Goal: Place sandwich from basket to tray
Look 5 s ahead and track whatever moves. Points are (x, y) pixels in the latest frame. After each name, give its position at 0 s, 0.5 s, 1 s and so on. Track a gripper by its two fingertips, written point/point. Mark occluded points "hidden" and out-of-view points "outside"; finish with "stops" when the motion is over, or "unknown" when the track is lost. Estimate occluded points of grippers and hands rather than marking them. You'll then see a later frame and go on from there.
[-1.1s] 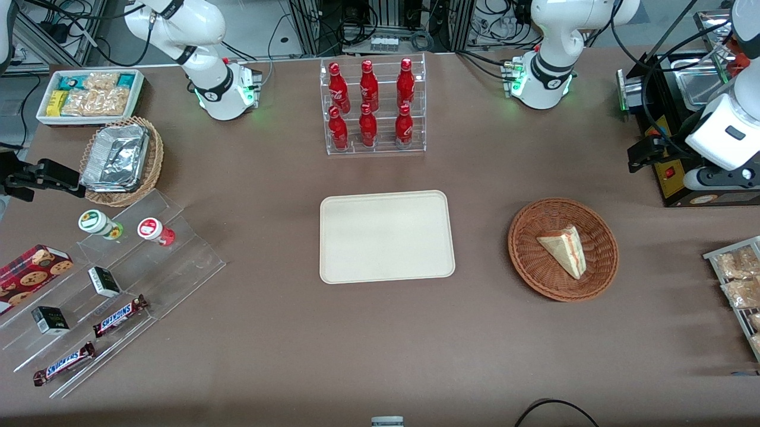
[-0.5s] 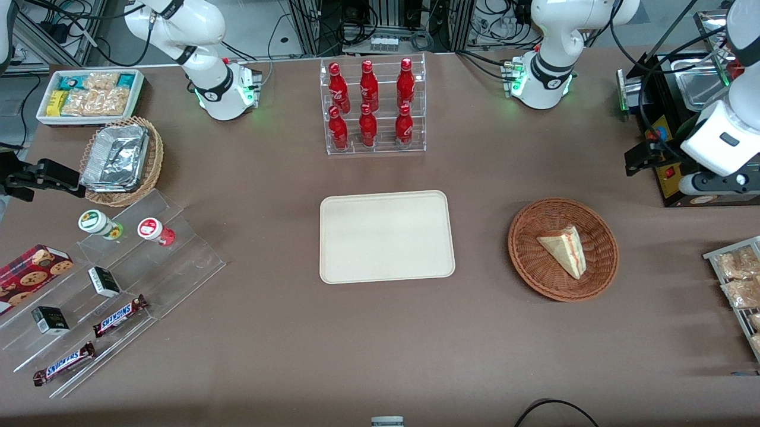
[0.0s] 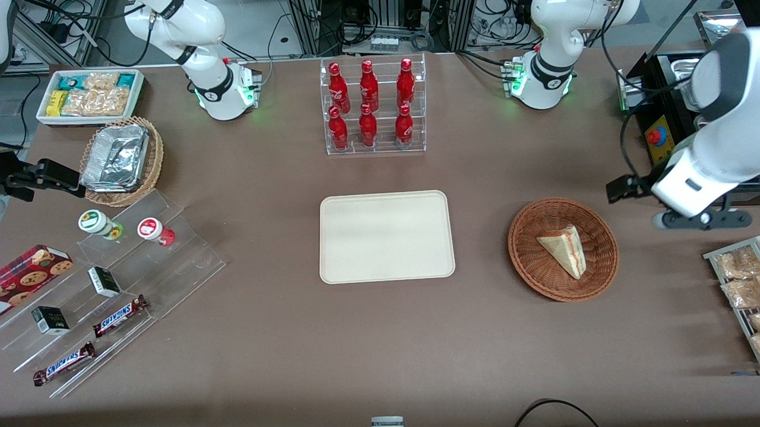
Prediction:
triangular sandwich: (565, 250) (565, 250) (565, 250) (565, 250) (565, 250) (565, 250) (562, 250) (534, 247) (506, 244) (476, 241) (433, 237)
gripper: (612, 199)/(658, 198) (589, 224)/(628, 216) (572, 233)/(603, 217) (562, 236)/(588, 217) (556, 244)/(581, 226) (556, 246)/(574, 232) (564, 241)/(568, 238) (579, 232)/(584, 229) (544, 224)/(550, 222) (474, 222)/(479, 221) (426, 217)/(431, 216)

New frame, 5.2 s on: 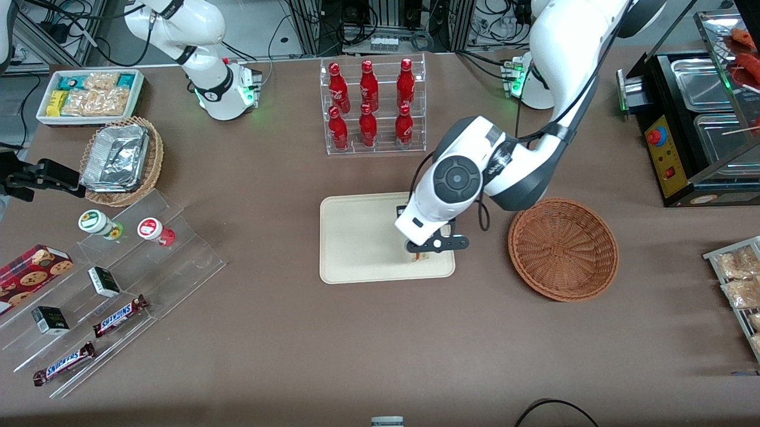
triangular sandwich: (417, 236) (403, 235) (393, 237) (386, 236) stops
gripper: (418, 218)/(423, 217) (401, 217)/(406, 217) (392, 221)/(397, 220) (383, 221)/(388, 221) (380, 220)/(385, 220) (371, 222)/(396, 220) (397, 224)/(433, 216) (450, 224)/(489, 211) (505, 211)/(548, 198) (561, 203)/(604, 189) (611, 193)/(656, 182)

